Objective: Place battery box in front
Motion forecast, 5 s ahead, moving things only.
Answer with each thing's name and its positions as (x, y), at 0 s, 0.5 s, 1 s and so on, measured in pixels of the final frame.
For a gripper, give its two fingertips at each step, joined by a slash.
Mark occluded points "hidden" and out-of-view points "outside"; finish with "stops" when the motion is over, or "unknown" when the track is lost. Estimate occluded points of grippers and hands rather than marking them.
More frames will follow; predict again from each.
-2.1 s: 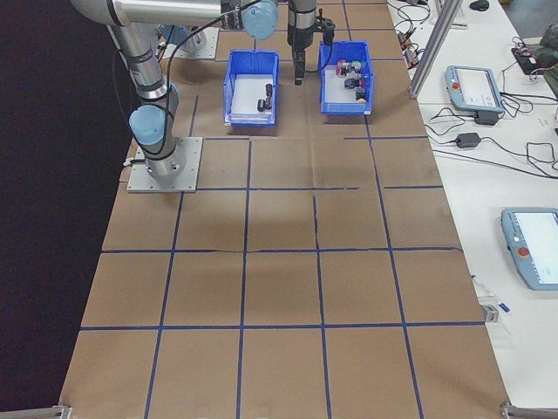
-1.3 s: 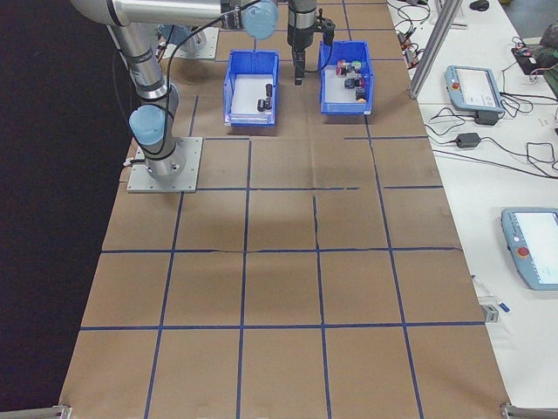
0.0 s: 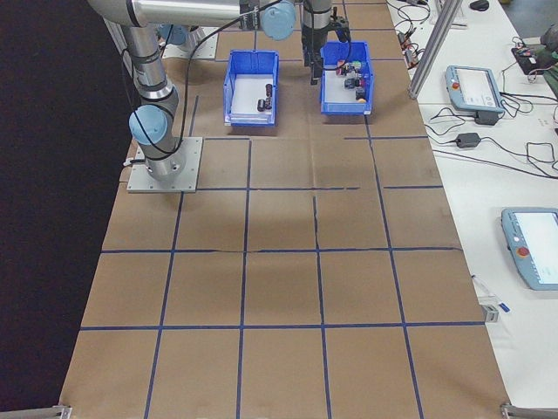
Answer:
blue bin with colored push buttons: (346, 78) (346, 78) (346, 78) (346, 78) (346, 78) (346, 78) (346, 78) (346, 78) (346, 78) (356, 75) (369, 74)
robot's left gripper: outside/(308, 5) outside/(300, 8) (269, 12)/(284, 21) (246, 30)/(265, 37) (234, 50)/(255, 52) (229, 61)/(249, 62) (225, 65)/(245, 67) (221, 71)/(241, 73) (223, 77)/(241, 79) (226, 82)/(230, 82) (227, 78)/(232, 79)
robot's right gripper: (307, 67)/(313, 84) (322, 65)/(339, 79) (332, 62)/(355, 71) (337, 53)/(361, 56) (335, 44)/(357, 44) (321, 44)/(342, 45) (311, 57)/(331, 58) (309, 70)/(328, 70) (319, 71)/(324, 71) (327, 63)/(331, 63) (341, 65)/(345, 65)

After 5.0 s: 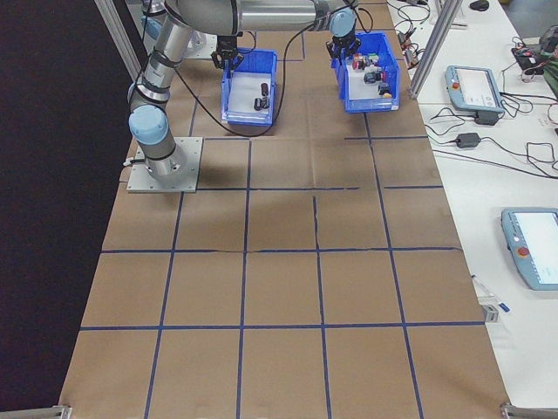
blue bin with black batteries: (249, 86) (274, 69) (299, 51) (318, 47) (328, 59) (338, 71) (345, 80) (343, 82) stops
blue bin with colored push buttons: (368, 72) (378, 90) (388, 108) (383, 122) (361, 132) (338, 143) (319, 147) (304, 142) (290, 136) (284, 123) (278, 110)
robot's left gripper: (226, 79)/(231, 80) (244, 63)/(249, 63) (271, 45)/(275, 45) (297, 40)/(302, 39) (313, 54)/(317, 54) (319, 69)/(323, 69) (318, 74)/(323, 74) (311, 68)/(329, 69) (303, 45)/(323, 48) (296, 14)/(309, 24) outside/(300, 6)
robot's right gripper: (339, 65)/(344, 64) (356, 75)/(361, 74) (364, 95)/(370, 94) (351, 120)/(357, 120) (320, 132)/(325, 132) (296, 136)/(301, 136) (292, 133)/(298, 134) (280, 130)/(285, 130) (262, 121)/(267, 122) (256, 110)/(261, 111) (249, 99)/(254, 99)

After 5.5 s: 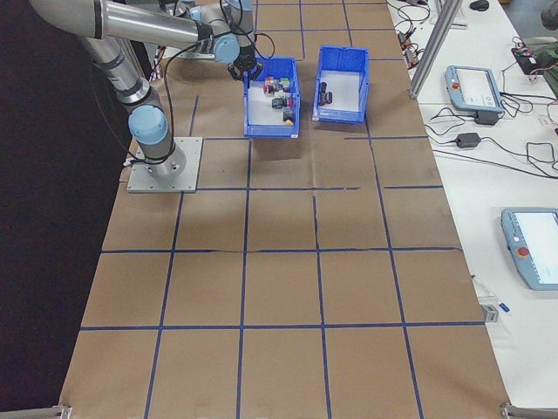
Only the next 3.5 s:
robot's right gripper: (245, 88)/(250, 88) (247, 86)/(252, 85) (246, 87)/(251, 87) (243, 84)/(248, 84) (241, 78)/(259, 78) (250, 66)/(272, 67) (266, 71)/(287, 76) (278, 72)/(291, 87)

